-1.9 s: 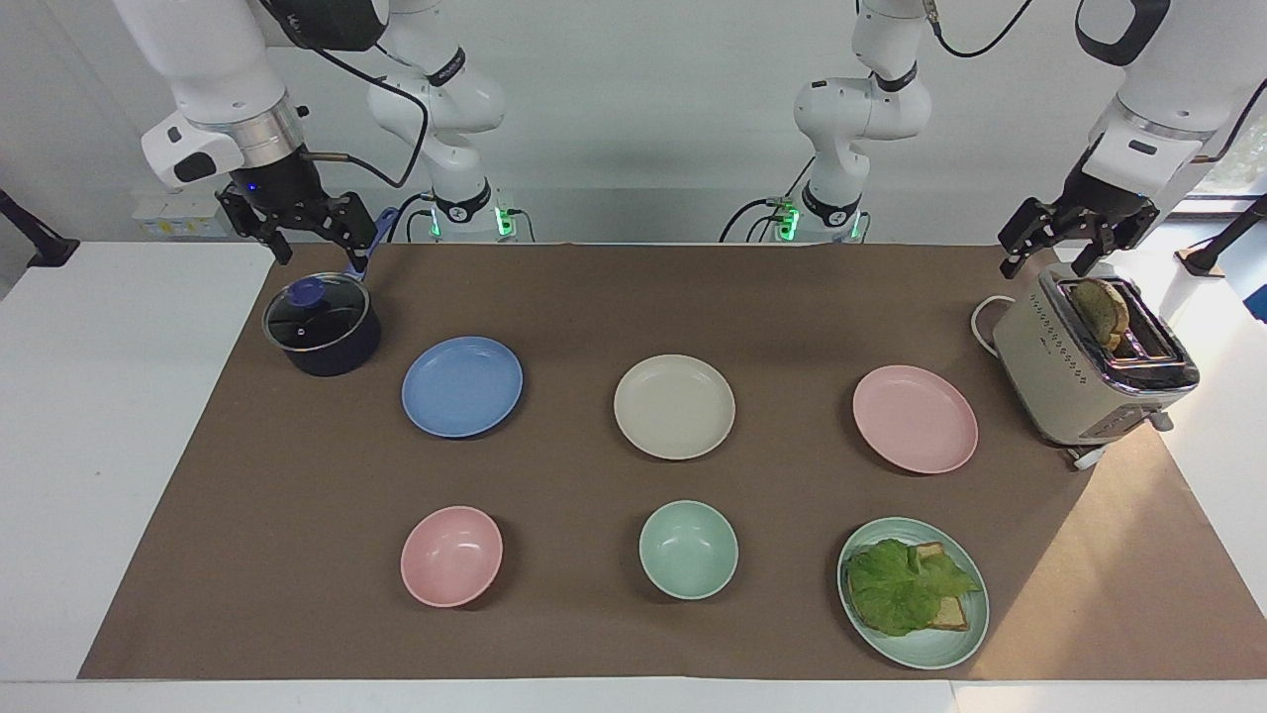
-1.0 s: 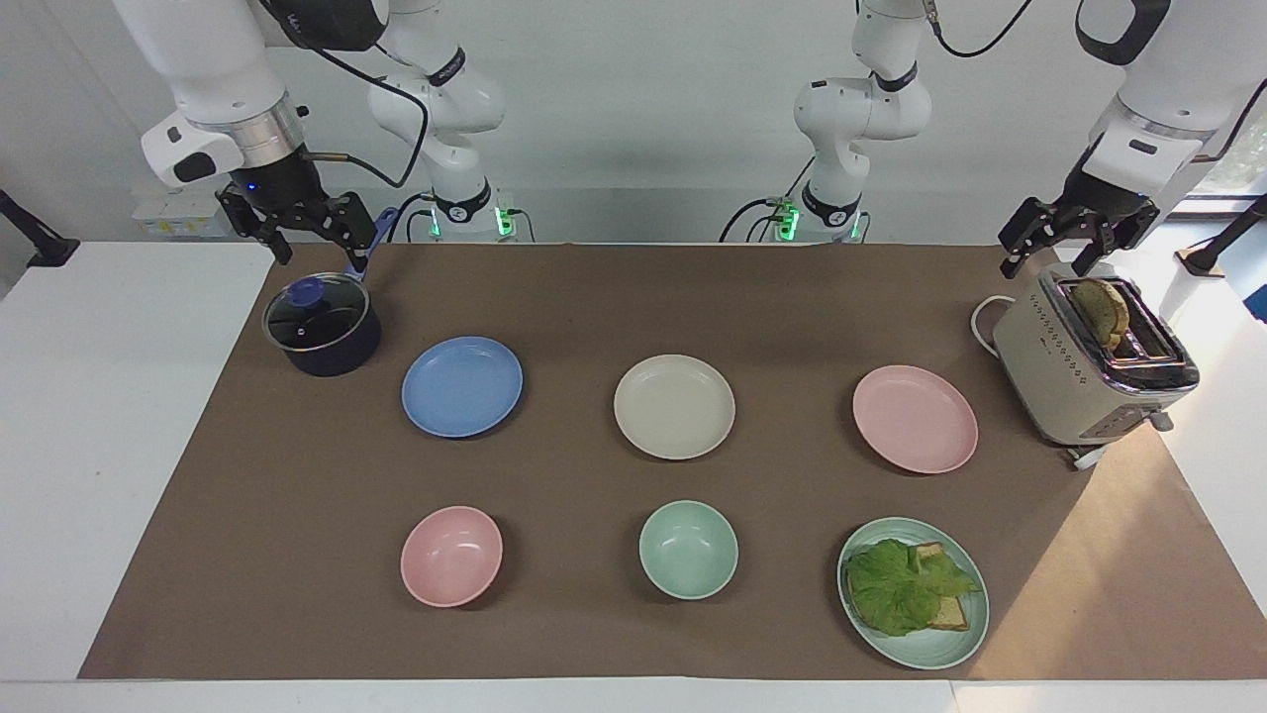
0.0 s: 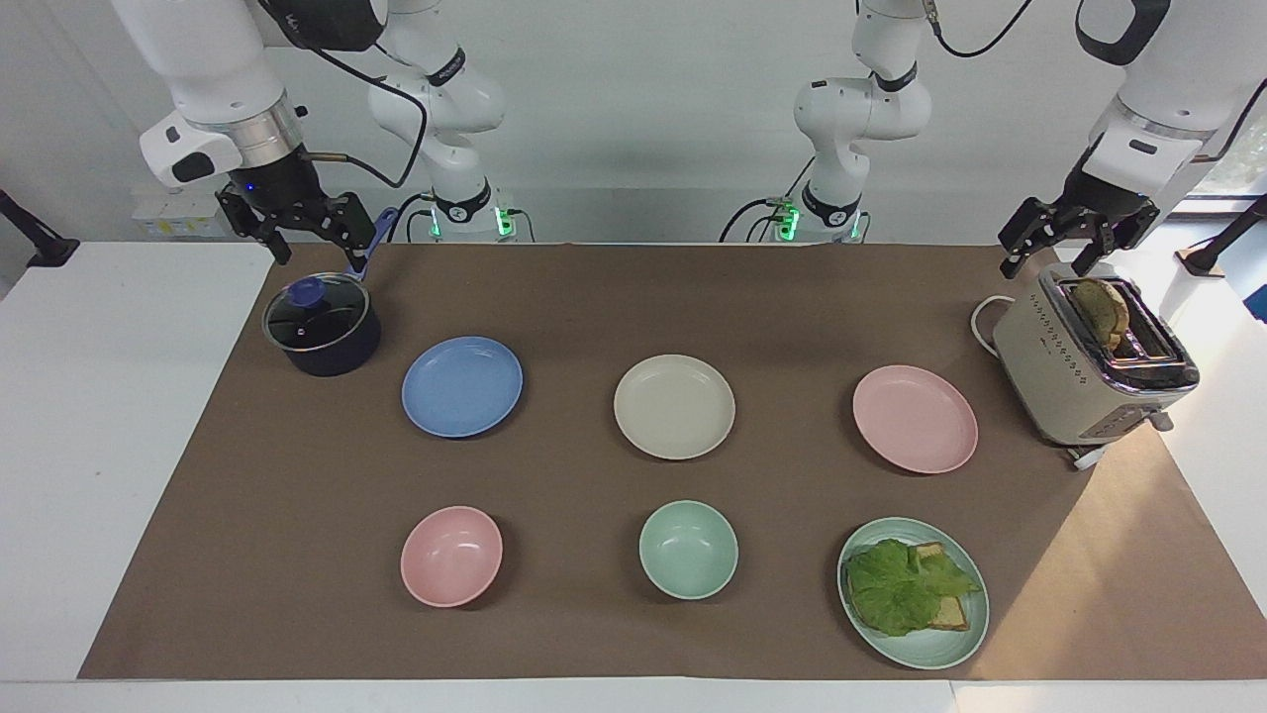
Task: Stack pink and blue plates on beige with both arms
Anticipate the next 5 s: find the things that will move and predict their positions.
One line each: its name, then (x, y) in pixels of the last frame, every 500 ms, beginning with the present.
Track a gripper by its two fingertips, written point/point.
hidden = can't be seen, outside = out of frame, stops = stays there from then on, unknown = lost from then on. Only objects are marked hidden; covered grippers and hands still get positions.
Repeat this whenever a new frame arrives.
pink plate: (915, 418) (915, 418) (915, 418) (915, 418) (915, 418) (915, 418) (915, 418) (915, 418) (915, 418) (905, 414) (884, 392)
robot's left gripper: (1011, 273)/(1078, 270) (1011, 273)/(1078, 270) (1010, 273)/(1077, 270) (989, 308)/(1050, 304) (967, 360)/(1021, 353) (947, 399)/(997, 391) (945, 395)/(989, 384) (938, 398)/(978, 383) (930, 399)/(964, 385) (942, 390)/(947, 389) (956, 365)/(958, 364)

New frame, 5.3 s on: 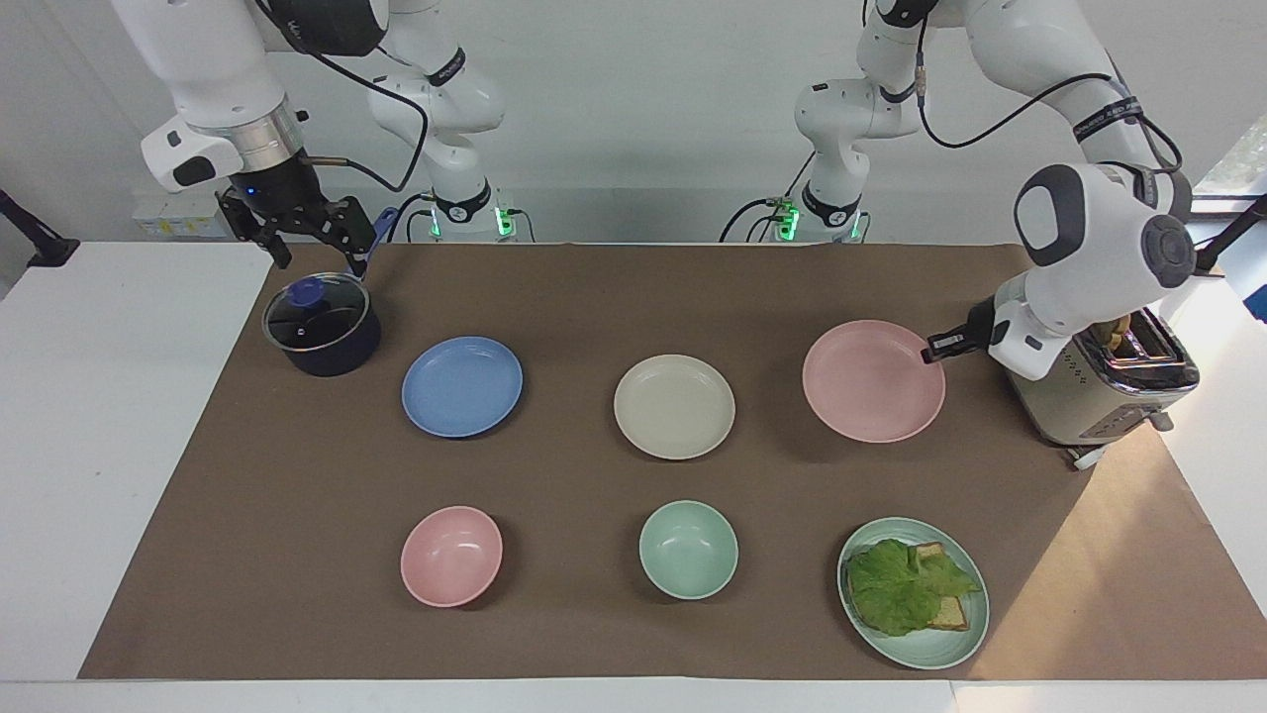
pink plate: (873, 380) (757, 372) (694, 387) (677, 403) stops
robot's left gripper: (927, 357)/(929, 357) (810, 348)/(812, 347) (745, 367)/(747, 367) (732, 377)/(757, 370) (770, 393)/(816, 378) (875, 407)/(928, 395) (947, 381)/(1007, 375) (968, 335)/(1033, 331) (972, 320)/(1038, 317) stops
robot's right gripper: (288, 263)/(358, 270) (288, 263)/(358, 270) (288, 263)/(358, 270) (288, 263)/(358, 270) (288, 262)/(358, 270) (295, 278)/(364, 285) (334, 335)/(394, 341) (373, 368)/(422, 373) (395, 377)/(433, 381) (392, 381)/(425, 387) (408, 382)/(414, 383)

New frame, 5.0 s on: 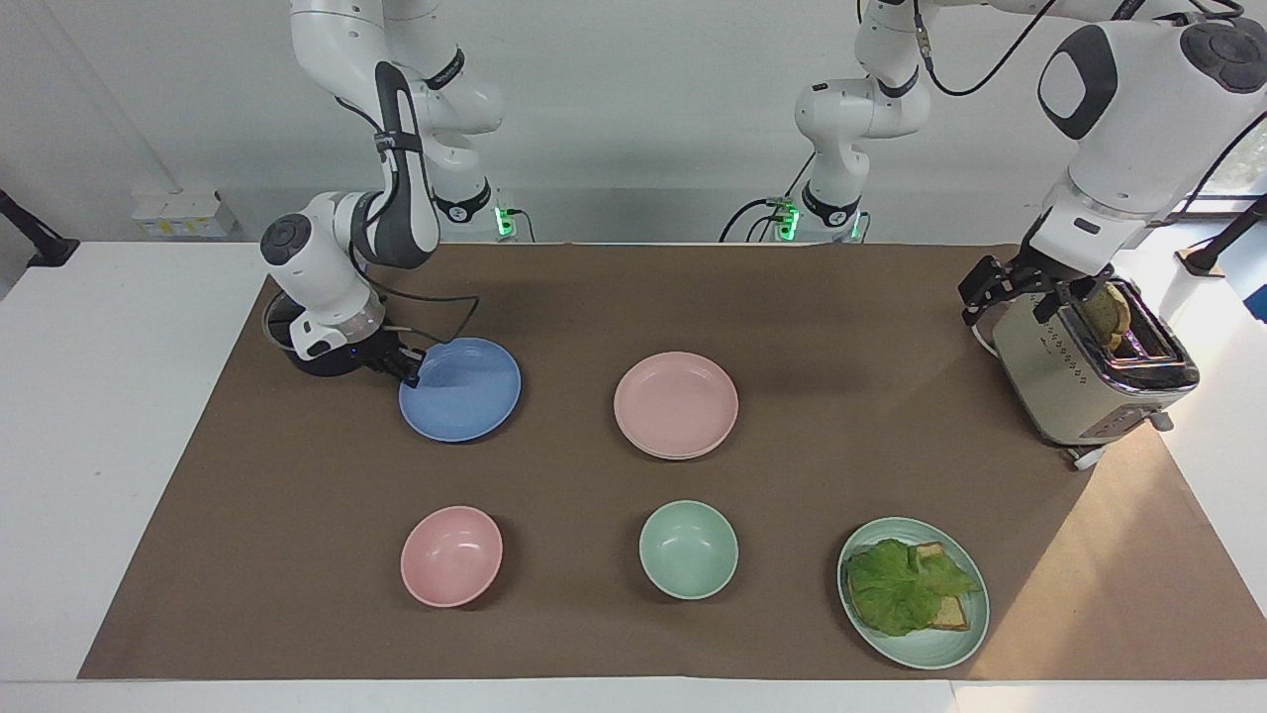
blue plate: (459, 388) (463, 384) (590, 385) (653, 382) (667, 382) (672, 391) stops
robot's right gripper: (408, 383)/(414, 383) (408, 373)/(411, 373) (536, 378)/(539, 378) (601, 373)/(603, 373) (609, 371)/(612, 371) (613, 378)/(617, 378) (596, 376)/(633, 375) (497, 360)/(552, 364) (338, 309)/(398, 316) (280, 265)/(348, 276) (283, 263)/(352, 273)

